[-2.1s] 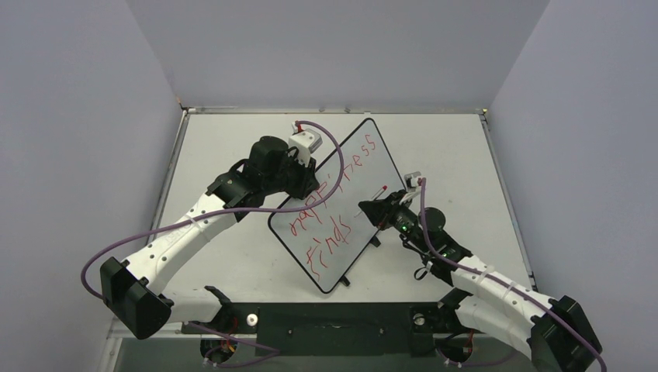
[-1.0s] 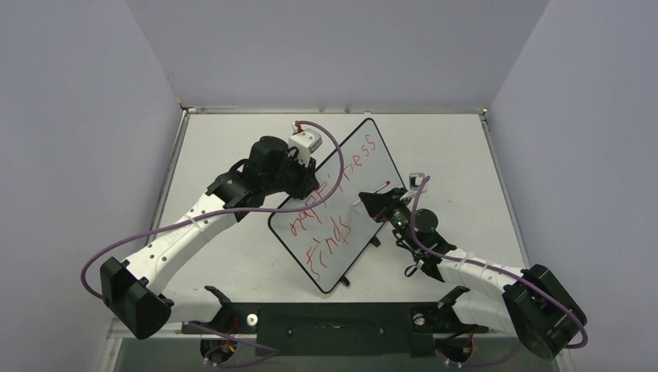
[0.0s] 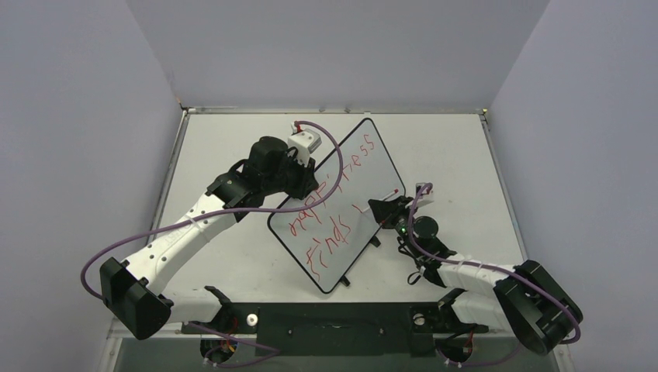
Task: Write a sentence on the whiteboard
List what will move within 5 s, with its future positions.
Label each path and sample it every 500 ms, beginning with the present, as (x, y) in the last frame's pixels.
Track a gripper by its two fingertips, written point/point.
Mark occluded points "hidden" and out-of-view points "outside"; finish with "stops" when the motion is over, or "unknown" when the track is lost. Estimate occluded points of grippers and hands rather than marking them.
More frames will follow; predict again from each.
white marker with red end: (380, 201) (378, 193) (379, 178) (382, 191) (384, 205) (376, 210) (389, 196) (394, 185) (384, 182) stops
robot's right gripper: (370, 200)/(372, 200) (371, 191)/(373, 192) (370, 177)/(373, 177) (374, 190)/(376, 191) (377, 205)/(379, 206) (362, 208)/(364, 208) (369, 193)/(371, 193) (384, 187)/(386, 188) (376, 179)/(378, 180) stops

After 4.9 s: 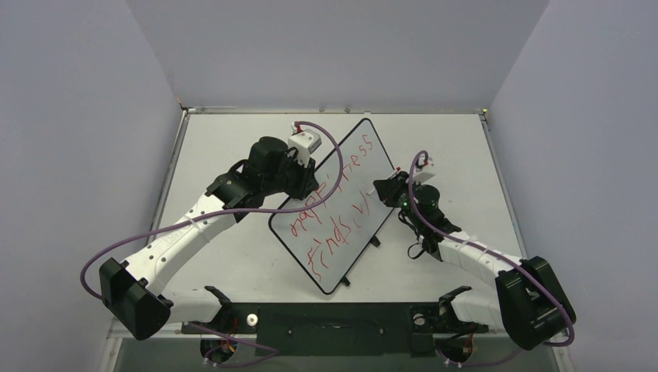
white marker with red end: (383, 182) (386, 183) (383, 168) (381, 173) (380, 178) (388, 179) (390, 174) (389, 163) (390, 169) (391, 171) (391, 160)
robot's right gripper: (375, 182)/(378, 182) (378, 182)/(380, 182) (374, 167)/(376, 168) (372, 174)/(374, 174) (371, 179)/(373, 179) (379, 179)/(381, 179) (381, 173)/(384, 173) (379, 163)/(382, 163) (380, 168)/(382, 169) (383, 173)/(385, 174) (381, 159)/(384, 159)

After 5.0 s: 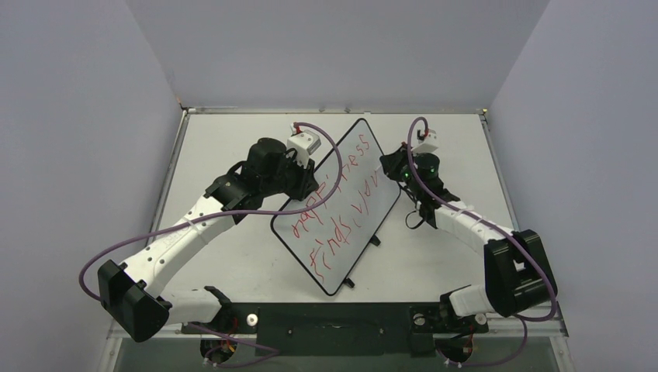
black-framed whiteboard: (338, 207) (338, 207) (337, 209) (338, 207) (338, 207) (338, 207) (337, 207) (336, 207) (334, 208) (327, 214) (326, 218)
white marker with red end: (391, 158) (390, 155) (391, 169) (399, 170) (405, 171) (407, 180) (409, 189) (411, 190) (413, 191) (417, 192) (418, 193)
robot's left gripper: (312, 181)/(317, 184) (312, 181)/(317, 184) (312, 181)/(317, 184) (311, 181)/(316, 184) (312, 181)/(316, 184) (311, 181)/(316, 184) (310, 181)/(315, 184) (302, 178)/(311, 183) (300, 179)/(308, 184) (293, 186)/(300, 191) (285, 201)/(286, 202)
robot's right gripper: (381, 158)/(384, 158) (380, 154)/(382, 155) (382, 170)/(384, 171) (388, 171)/(390, 172) (396, 169)/(399, 169) (400, 174)/(403, 175) (400, 188)/(403, 188) (400, 189)/(402, 189) (402, 190)/(404, 190) (407, 192)/(410, 192) (407, 193)/(410, 193)

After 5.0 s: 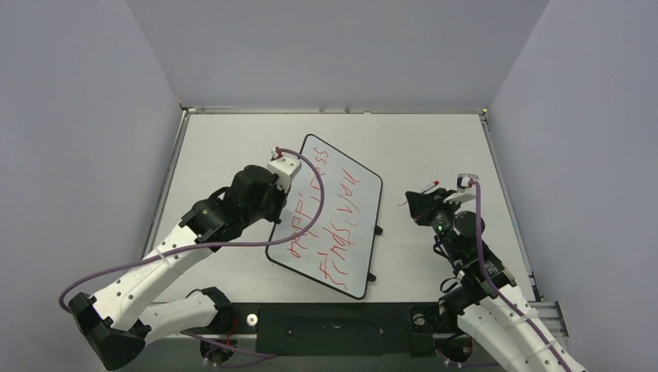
white marker with red end: (418, 193) (418, 195) (417, 196) (410, 197) (402, 197) stops
robot's left gripper: (285, 200)/(286, 201) (281, 201)/(287, 205) (260, 191)/(273, 196) (222, 198)/(229, 198) (191, 208)/(226, 199) (195, 224)/(210, 208) (207, 227)/(210, 212) (210, 215)/(208, 200) (218, 210)/(217, 203) (210, 218)/(210, 200) (209, 227)/(209, 214)
robot's right gripper: (407, 192)/(410, 193) (407, 195)/(409, 195) (406, 195)/(408, 196) (397, 200)/(399, 200) (390, 198)/(393, 198) stops

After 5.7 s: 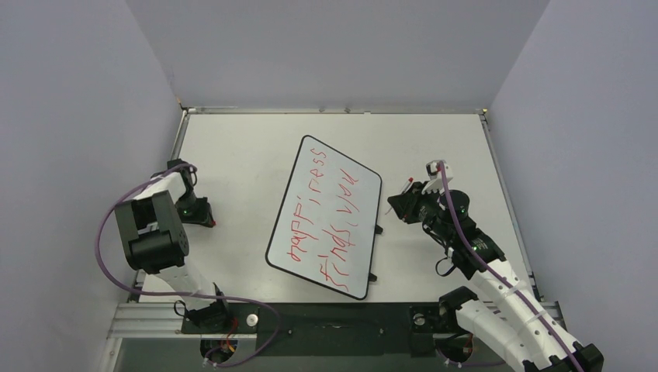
white marker with red end: (399, 196) (400, 194) (401, 187) (401, 181) (372, 181) (345, 182) (337, 182) (334, 181) (334, 181) (333, 183) (330, 188)
red marker cap: (212, 223) (202, 202) (212, 177) (243, 163) (284, 186) (320, 207) (319, 212) stops
robot's left gripper: (211, 225)/(212, 223) (205, 212)/(205, 209) (187, 169)/(189, 168) (248, 164)/(250, 165) (312, 205)/(312, 208) (322, 209)/(322, 211) (320, 215)/(321, 217) stops
robot's right gripper: (390, 198)/(392, 198) (390, 197)/(392, 196) (393, 186)/(396, 186) (387, 182)/(389, 181) (352, 183)/(353, 181) (330, 188)/(331, 185) (322, 188)/(324, 186) (321, 186)/(323, 184) (320, 186)/(322, 184) (320, 189)/(322, 187) (316, 196)/(318, 195)

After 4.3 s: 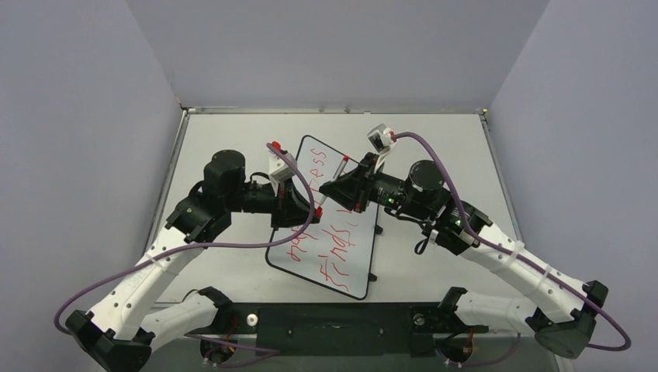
white marker with red end: (333, 182) (332, 186) (325, 191) (316, 191) (312, 188) (317, 195) (366, 188) (413, 196) (410, 218) stops
red marker cap: (318, 213) (318, 214) (315, 217) (309, 216) (304, 213) (312, 219) (360, 212) (411, 216) (412, 235) stops
robot's left gripper: (320, 215)/(320, 217) (320, 214)/(320, 217) (317, 218)/(318, 221) (311, 216)/(312, 218) (304, 213)/(305, 215) (299, 204)/(304, 210) (270, 174)/(281, 183) (215, 171)/(243, 173) (203, 181)/(235, 179) stops
robot's right gripper: (320, 187)/(322, 185) (318, 194)/(320, 192) (309, 203)/(311, 201) (303, 202)/(305, 200) (299, 200)/(301, 199) (298, 201)/(301, 200) (355, 189)/(358, 189) (414, 202)/(418, 202) (405, 212)/(428, 216) (411, 191)/(435, 197) (418, 167)/(448, 177)

